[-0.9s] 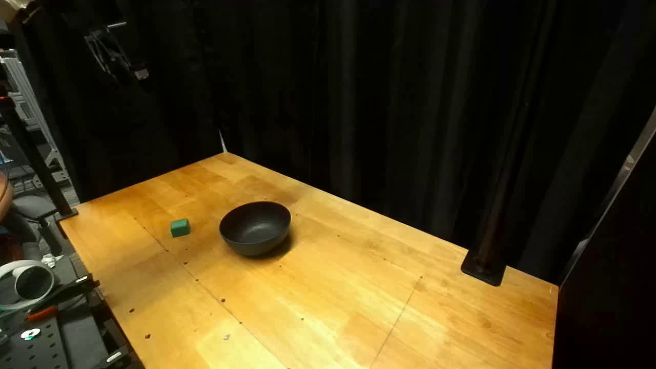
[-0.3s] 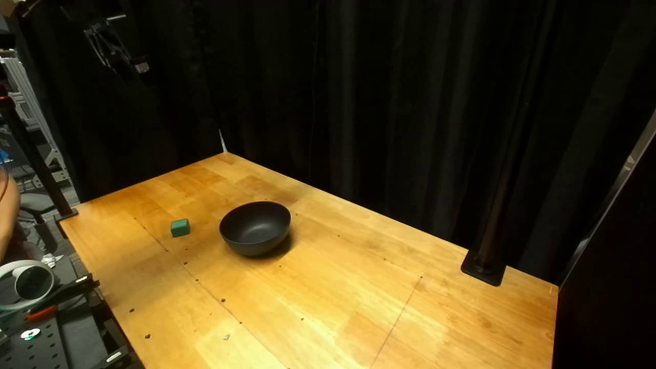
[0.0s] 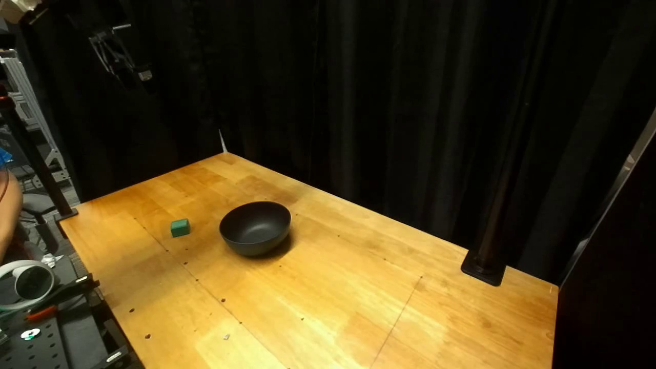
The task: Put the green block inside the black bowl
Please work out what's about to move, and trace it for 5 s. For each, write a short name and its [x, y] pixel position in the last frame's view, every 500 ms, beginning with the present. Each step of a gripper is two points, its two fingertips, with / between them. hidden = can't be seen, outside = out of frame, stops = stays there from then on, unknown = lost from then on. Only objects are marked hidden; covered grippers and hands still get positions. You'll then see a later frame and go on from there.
green block: [180, 228] [180, 228] [180, 228] [180, 228] [180, 228] [180, 228] [180, 228] [178, 225] [177, 222] [186, 210] [216, 175]
gripper: [155, 93]/[138, 93] [154, 96]/[136, 96] [154, 96]/[136, 97] [157, 136]/[138, 130] [193, 178]/[174, 167] [195, 220]/[179, 205] [192, 240]/[177, 224] [190, 238]/[175, 222] [184, 237]/[173, 226] [182, 225]/[177, 220] [222, 181]/[216, 179]

